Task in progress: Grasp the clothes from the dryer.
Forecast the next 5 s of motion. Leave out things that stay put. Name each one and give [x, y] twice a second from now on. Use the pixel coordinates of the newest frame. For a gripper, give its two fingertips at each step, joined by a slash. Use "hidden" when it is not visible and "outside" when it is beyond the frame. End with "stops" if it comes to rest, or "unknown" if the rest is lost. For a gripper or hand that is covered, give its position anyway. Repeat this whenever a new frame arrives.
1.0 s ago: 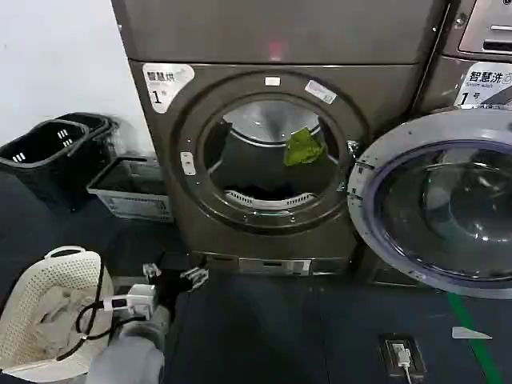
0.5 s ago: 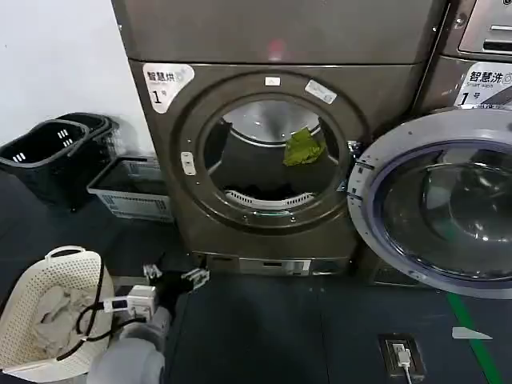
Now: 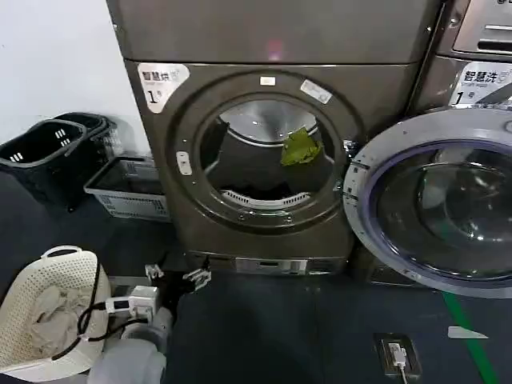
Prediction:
dark garment: [256, 194] [243, 194] [230, 194] [221, 196] [220, 200] [217, 208] [215, 219] [211, 231] [209, 245] [212, 258] [213, 263]
robot's left gripper: [167, 255]/[198, 257] [170, 255]/[201, 257] [172, 256]/[203, 258] [174, 255]/[205, 258] [173, 255]/[204, 257] [172, 255]/[202, 258] [172, 256]/[203, 259] [173, 256]/[203, 259] [174, 256]/[205, 259] [175, 255]/[205, 258] [175, 247]/[204, 250]

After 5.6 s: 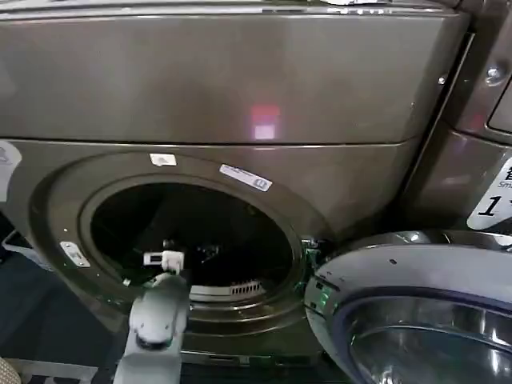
dark garment: [214, 270] [214, 270] [214, 270] [214, 270] [214, 270] [216, 269] [220, 268] [219, 264] [215, 254] [212, 244] [207, 238]
robot's left gripper: [182, 223]/[208, 226] [184, 209]/[206, 220] [220, 214]/[225, 239] [228, 229]/[224, 253] [230, 242]/[225, 266] [228, 263]/[228, 263] [236, 264]/[236, 264] [240, 262]/[240, 262] [238, 208]/[238, 208] [211, 178]/[211, 178] [193, 171]/[193, 171]

